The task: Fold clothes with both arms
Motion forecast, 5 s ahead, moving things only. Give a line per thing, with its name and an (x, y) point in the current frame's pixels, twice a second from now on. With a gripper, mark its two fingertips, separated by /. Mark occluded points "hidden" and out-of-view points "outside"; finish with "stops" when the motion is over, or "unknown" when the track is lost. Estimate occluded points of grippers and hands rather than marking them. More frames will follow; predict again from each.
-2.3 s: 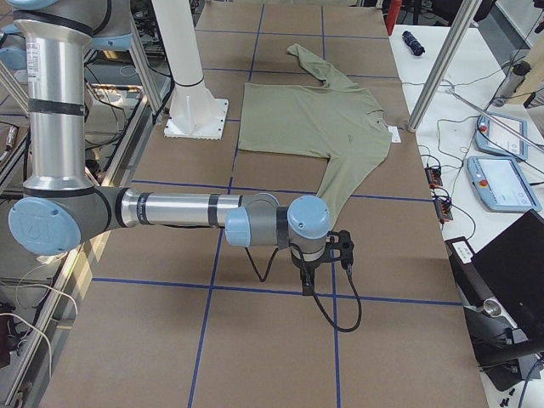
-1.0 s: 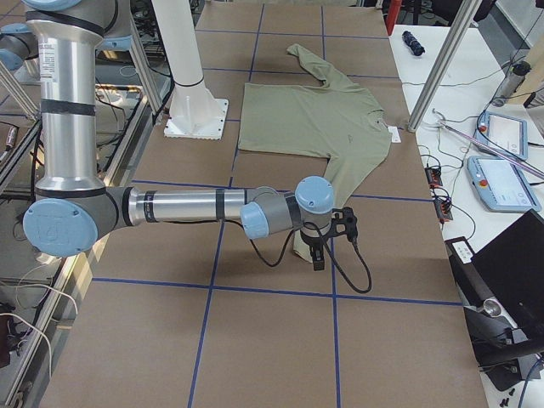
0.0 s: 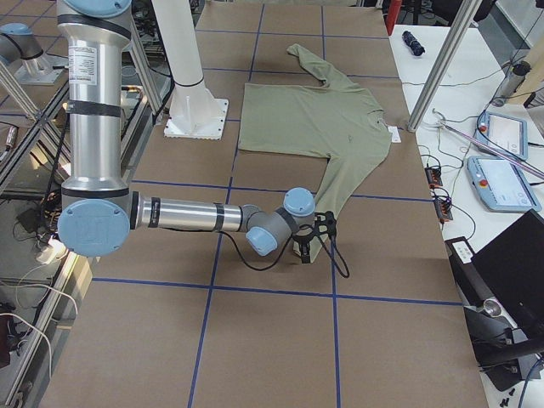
olive green long-sleeve shirt: (321, 127) (321, 127) (321, 127) (321, 127) (321, 127) (320, 124) (318, 121) stops
robot's right gripper: (303, 235)/(306, 258) (304, 239)/(306, 262) (304, 249)/(305, 253) (308, 241)/(308, 242) (333, 193)/(333, 194) (350, 123)/(350, 124) (345, 82)/(345, 82) (324, 81)/(325, 82) (319, 79)/(319, 80) (311, 67)/(314, 76) (313, 69)/(317, 82)

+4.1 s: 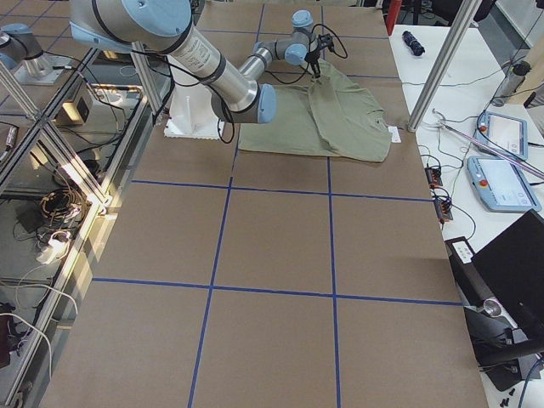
robot's left gripper: outside/(318, 1) outside/(318, 2) (322, 5)/(317, 12) (307, 20)/(306, 25) (297, 32)/(299, 38) (294, 36)/(298, 43) (292, 40)/(295, 47) (290, 43)/(293, 50) (289, 44)/(292, 51) (291, 47)/(292, 50) (291, 48)/(291, 49)
robot's right gripper: (317, 76)/(318, 77) (311, 66)/(315, 77) (314, 72)/(317, 86) (318, 97)/(320, 112) (321, 122)/(324, 139) (319, 137)/(322, 155) stops

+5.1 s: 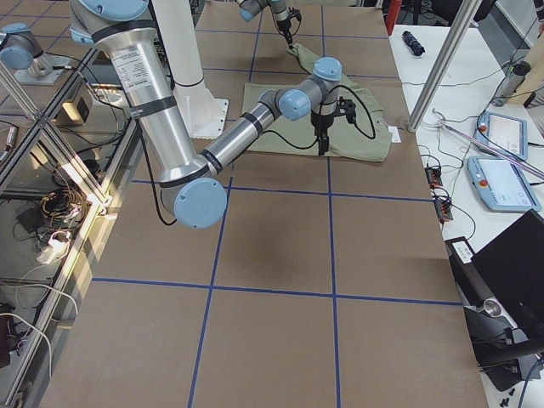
robot's left gripper: (291, 48)/(291, 49) (291, 49)/(291, 49) (301, 51)/(302, 51) (331, 56)/(331, 56) (354, 72)/(354, 72) (323, 108)/(323, 108) (312, 127)/(312, 127) (298, 139)/(302, 143) (304, 110)/(308, 116) (304, 74)/(303, 80) (297, 58)/(294, 65)
robot's right gripper: (317, 136)/(321, 154) (317, 136)/(321, 154) (315, 138)/(319, 156) (309, 150)/(311, 170) (305, 172)/(307, 194) (304, 182)/(305, 205) (305, 182)/(307, 204) (306, 180)/(308, 203) (304, 170)/(306, 192) (287, 150)/(287, 170) (263, 133)/(261, 150)

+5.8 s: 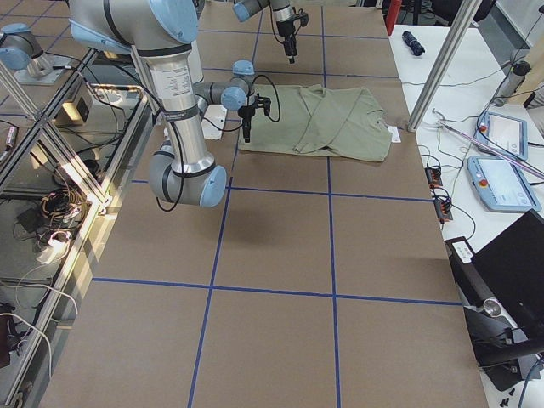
robot's left gripper: (296, 56)/(293, 64) (296, 57)/(293, 64) (296, 58)/(293, 65) (297, 59)/(294, 66) (297, 59)/(294, 66) (297, 59)/(294, 66) (292, 63)/(291, 70) (271, 75)/(272, 82) (256, 78)/(257, 87) (252, 80)/(253, 89) (250, 82)/(250, 90)
robot's right gripper: (248, 130)/(248, 142) (249, 135)/(248, 145) (248, 138)/(248, 145) (248, 139)/(248, 146) (248, 141)/(247, 145) (247, 143)/(247, 143) (249, 136)/(249, 136) stops

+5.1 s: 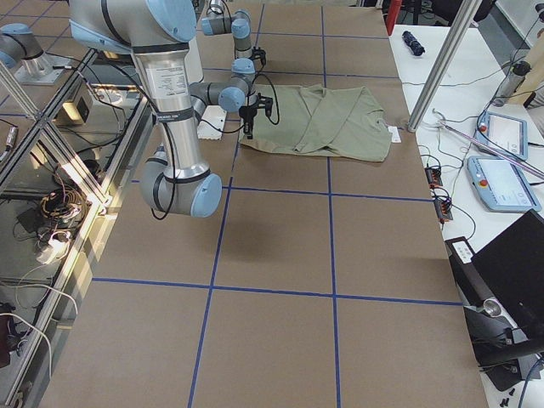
olive green long-sleeve shirt: (314, 121) (314, 121) (314, 121) (309, 119) (303, 118) (302, 118) (301, 119) (308, 118) (314, 117) (316, 118) (319, 118)
robot's left gripper: (249, 83)/(250, 90) (248, 86)/(248, 90) (247, 86)/(247, 86) (245, 74)/(245, 75) (230, 68)/(230, 68) (222, 63)/(222, 64) (251, 56)/(251, 56) (284, 60)/(284, 60) (313, 67)/(313, 67) (328, 77)/(328, 77) (334, 78)/(334, 78)
robot's right gripper: (250, 138)/(250, 139) (250, 139)/(250, 139) (251, 139)/(251, 139) (244, 137)/(244, 137) (231, 134)/(230, 135) (223, 130)/(223, 131) (253, 126)/(253, 127) (300, 121)/(300, 121) (329, 135)/(329, 135) (342, 140)/(342, 140) (348, 144)/(348, 144)

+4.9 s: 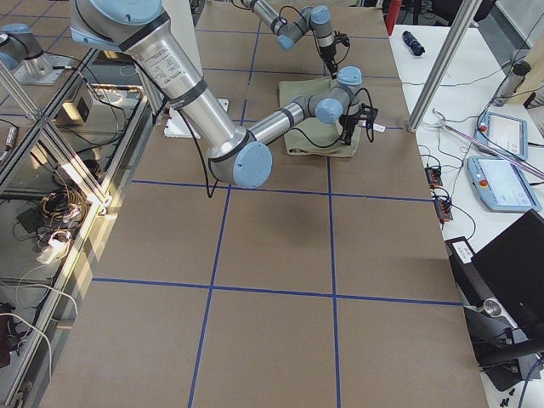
robot's left gripper: (334, 78)/(334, 79) (340, 77)/(340, 77) (342, 77)/(342, 77) stops
robot's right gripper: (348, 144)/(348, 144) (350, 145)/(350, 145) (351, 142)/(351, 142) (351, 140)/(351, 141) (348, 130)/(342, 143) (305, 135)/(299, 151) (293, 141)/(288, 156) (298, 141)/(294, 151) (298, 146)/(295, 153) (295, 147)/(295, 148) (278, 154)/(278, 155)

